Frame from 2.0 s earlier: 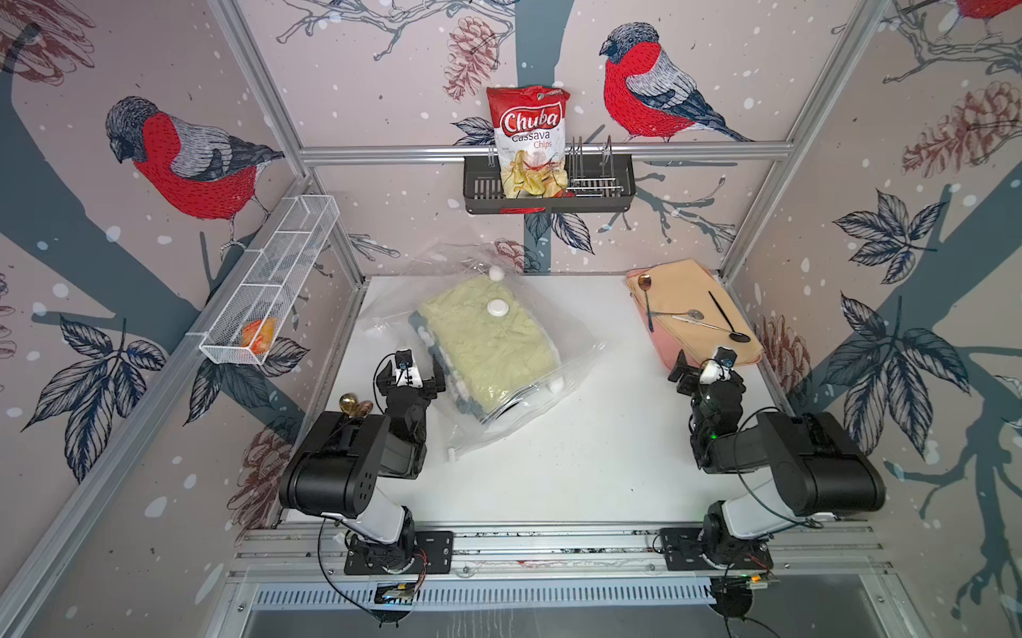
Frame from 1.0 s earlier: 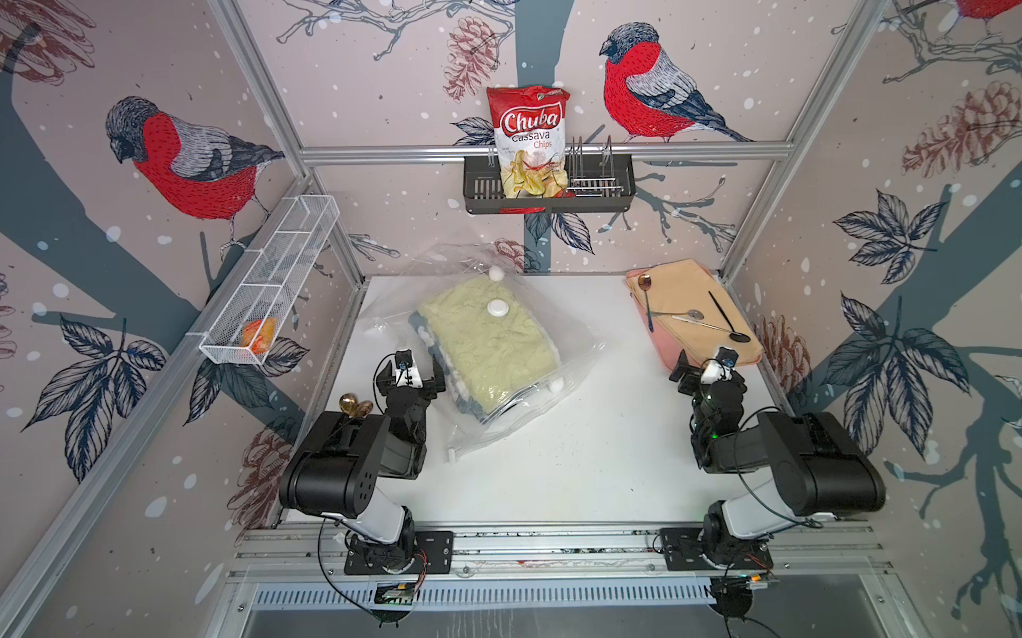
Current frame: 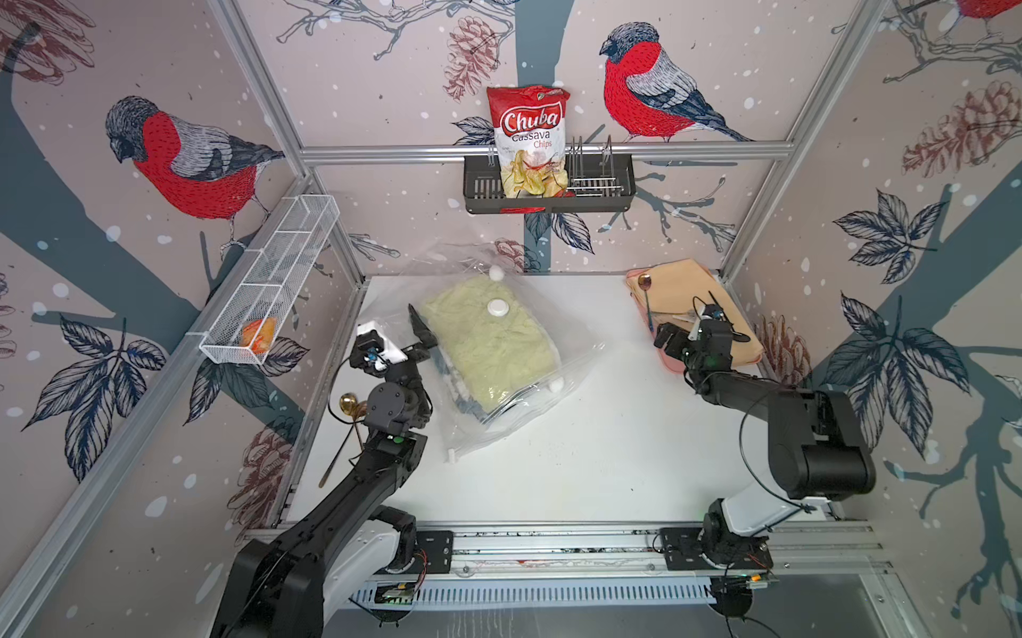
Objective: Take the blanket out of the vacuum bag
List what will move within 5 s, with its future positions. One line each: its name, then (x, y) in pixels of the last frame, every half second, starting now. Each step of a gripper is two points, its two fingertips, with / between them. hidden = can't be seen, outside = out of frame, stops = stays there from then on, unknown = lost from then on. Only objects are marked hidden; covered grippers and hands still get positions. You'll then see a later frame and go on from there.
robot's left gripper: (364, 325)/(410, 307) (411, 325)/(448, 316) (455, 339)/(475, 338) (436, 357)/(459, 347) (431, 352)/(436, 348) (457, 340)/(461, 338) (470, 351)/(498, 349) (507, 381)/(537, 400) (504, 374)/(518, 384) (507, 358)/(508, 359) (507, 360)/(508, 360)
robot's right gripper: (658, 327)/(690, 340) (695, 357)/(712, 377) (616, 337)/(629, 350) (579, 368)/(587, 382) (561, 362)/(564, 371) (552, 358)/(555, 366) (547, 356)/(552, 364) (549, 350)/(553, 358) (548, 349)/(552, 358) (549, 372)/(552, 377) (534, 382)/(541, 391)

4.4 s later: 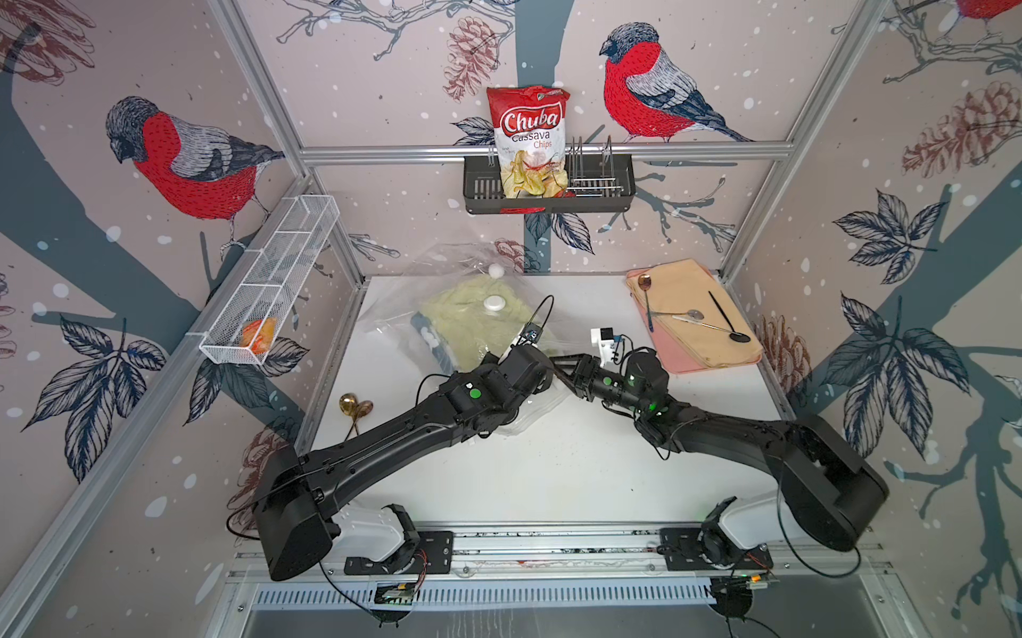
robot's left gripper: (507, 360)/(507, 361) (506, 359)/(507, 359) (504, 360)/(505, 360) (513, 366)/(514, 366) (524, 371)/(527, 373) (524, 370)/(527, 372) (522, 370)/(526, 373) (521, 369)/(525, 371) stops
robot's right gripper: (549, 361)/(552, 368) (540, 382)/(547, 390) (519, 374)/(525, 385) (530, 384)/(536, 395) (534, 379)/(541, 389) (519, 371)/(526, 382) (516, 383)/(525, 395) (515, 376)/(520, 384) (508, 373)/(512, 379) (517, 376)/(523, 386) (513, 369)/(520, 380)

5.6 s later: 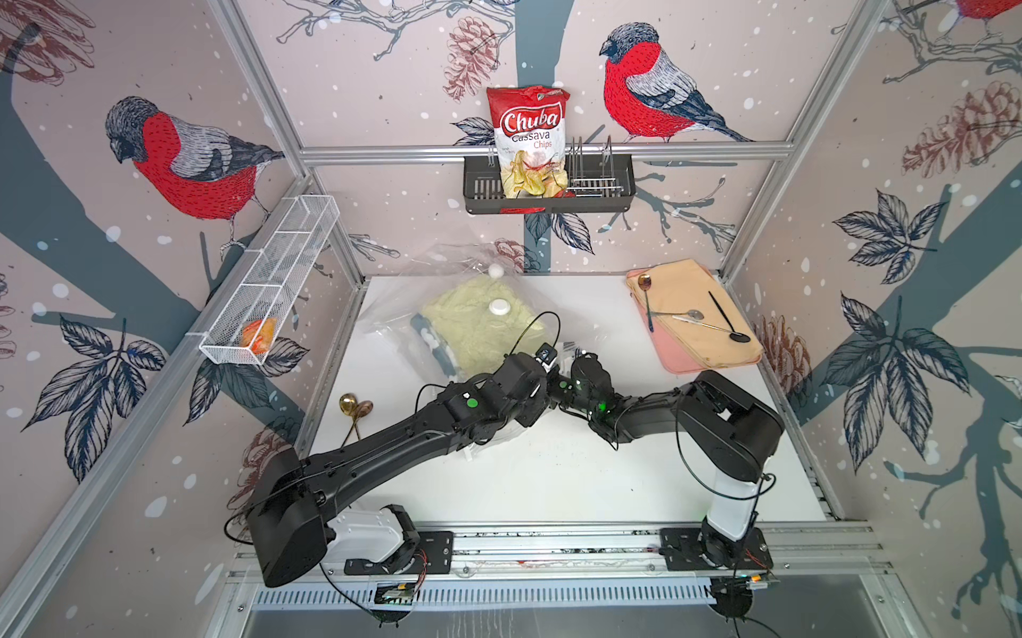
light green blanket: (489, 338) (489, 338) (489, 339) (495, 346) (500, 353) (543, 356) (611, 334) (645, 325) (631, 313) (618, 300) (601, 347)
robot's left gripper: (520, 376)/(543, 395) (522, 384)/(525, 386) (504, 363)/(505, 364) (502, 357)/(503, 357) (500, 357)/(501, 357) (483, 348)/(483, 348) (475, 345)/(476, 346) (463, 342)/(464, 342) (448, 339)/(449, 339) stops
robot's right gripper: (515, 369)/(520, 377) (518, 367)/(522, 374) (519, 365)/(522, 375) (515, 368)/(516, 369) (527, 375)/(527, 375) (575, 349)/(575, 350) (646, 278)/(646, 278) (673, 288)/(673, 289) (647, 251)/(647, 252) (612, 326)/(612, 327) (600, 378)/(608, 390)

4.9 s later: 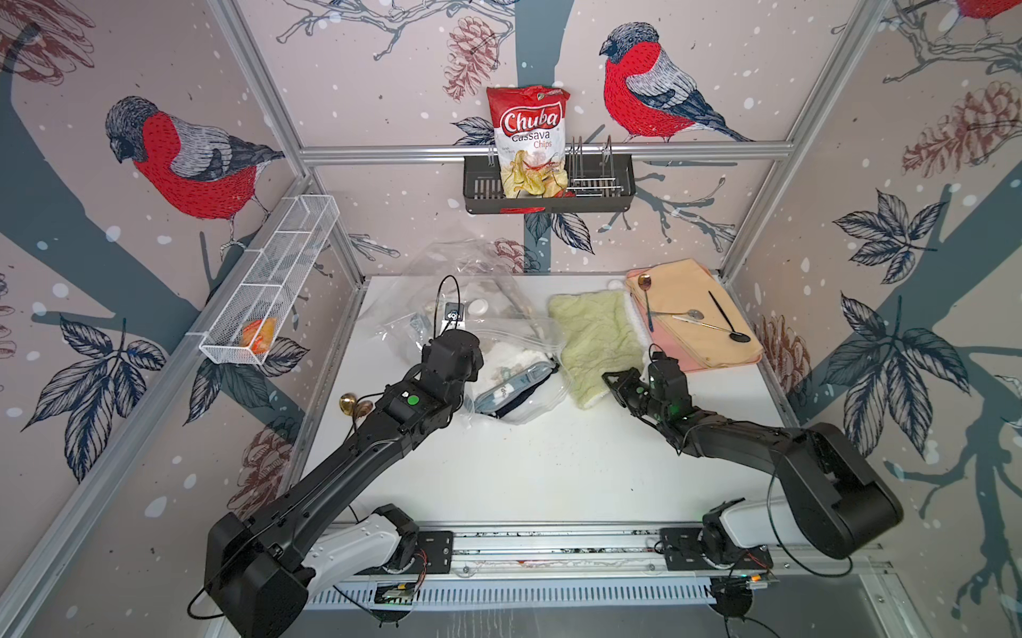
light green blanket: (597, 343) (611, 359) (615, 368) (603, 366) (596, 364) (600, 369) stops
robot's left gripper: (454, 340)/(455, 340) (456, 339)/(457, 339) (457, 339)/(458, 339) (446, 337)/(447, 337) (435, 335)/(436, 335) (442, 335)/(443, 335) (449, 336)/(450, 336) (460, 340)/(497, 341) (581, 408)/(581, 408) (599, 423)/(600, 423) (591, 415)/(592, 415)
robot's right gripper: (604, 376)/(606, 379) (630, 382)/(642, 402) (629, 410)/(644, 428) (599, 413)/(612, 429) (593, 397)/(606, 414) (597, 416)/(618, 438) (610, 419)/(638, 441) (608, 416)/(634, 439) (612, 416)/(633, 440) (613, 417)/(631, 441) (618, 424)/(636, 450)

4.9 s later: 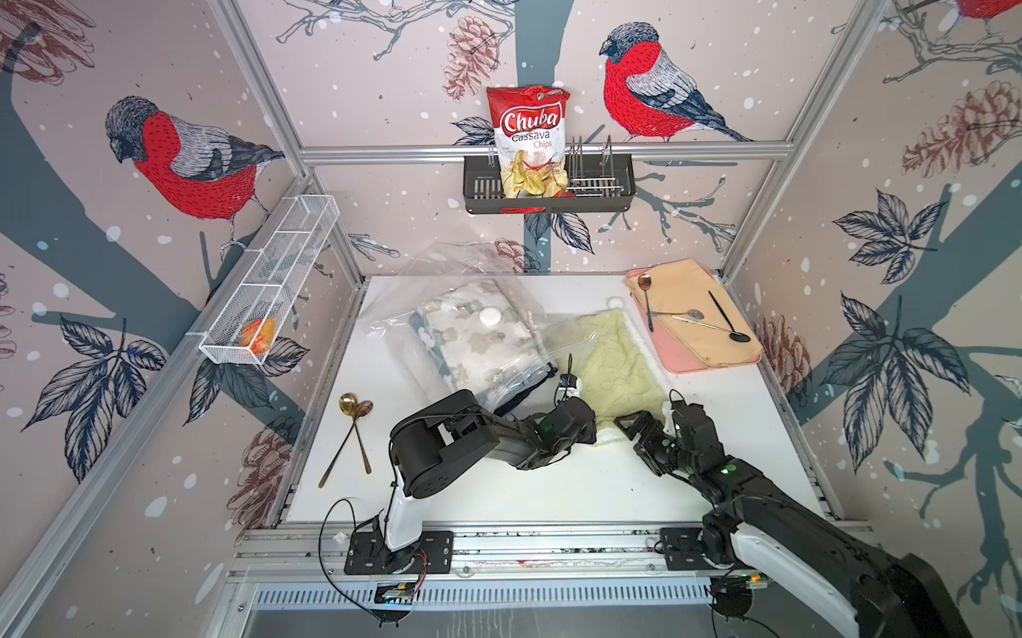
light green blanket: (607, 372) (608, 370) (610, 375) (609, 369) (600, 340) (598, 331) stops
robot's left gripper: (590, 417)/(592, 417) (593, 411)/(594, 411) (584, 373)/(606, 380) (492, 350)/(522, 355) (482, 362)/(512, 368) (481, 383)/(522, 401) (492, 382)/(500, 386) (492, 367)/(493, 367) stops
robot's right gripper: (616, 422)/(634, 447) (634, 416)/(651, 440) (621, 367)/(634, 380) (588, 342)/(592, 345) (582, 305)/(585, 308) (589, 290)/(597, 300) (599, 346)/(602, 350) (542, 403)/(544, 403) (511, 390)/(518, 395) (523, 383)/(533, 385) (529, 393)/(530, 393)

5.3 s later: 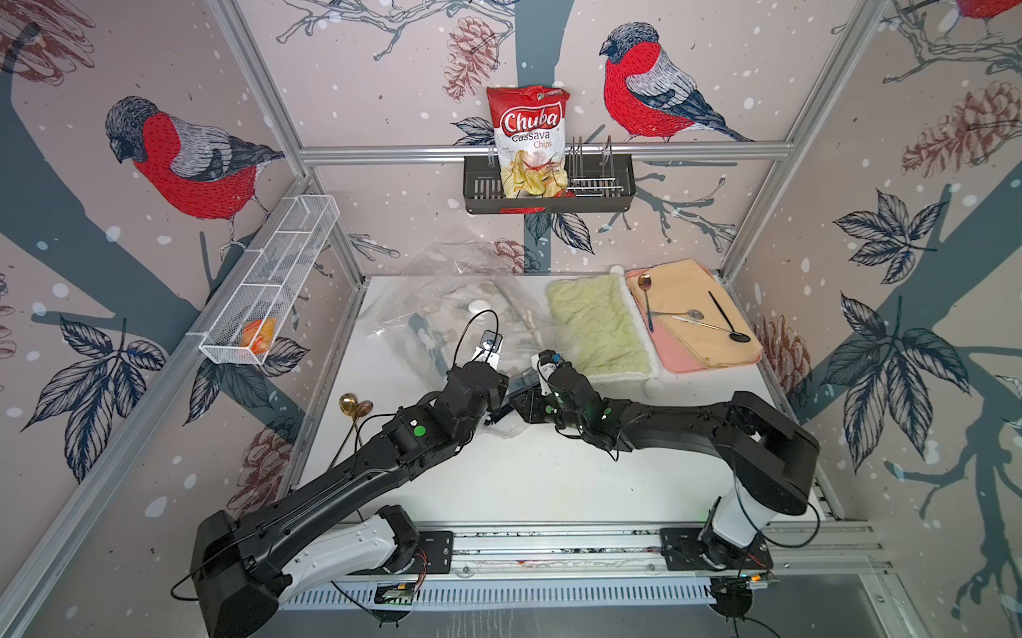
robot's right gripper: (510, 399)/(516, 400) (507, 384)/(513, 389) (513, 372)/(520, 380) (504, 376)/(512, 383) (496, 375)/(502, 381) (501, 366)/(503, 368) (497, 377)/(505, 386) (491, 368)/(495, 373) (489, 360)/(494, 365) (493, 369)/(502, 379) (491, 355)/(497, 363)

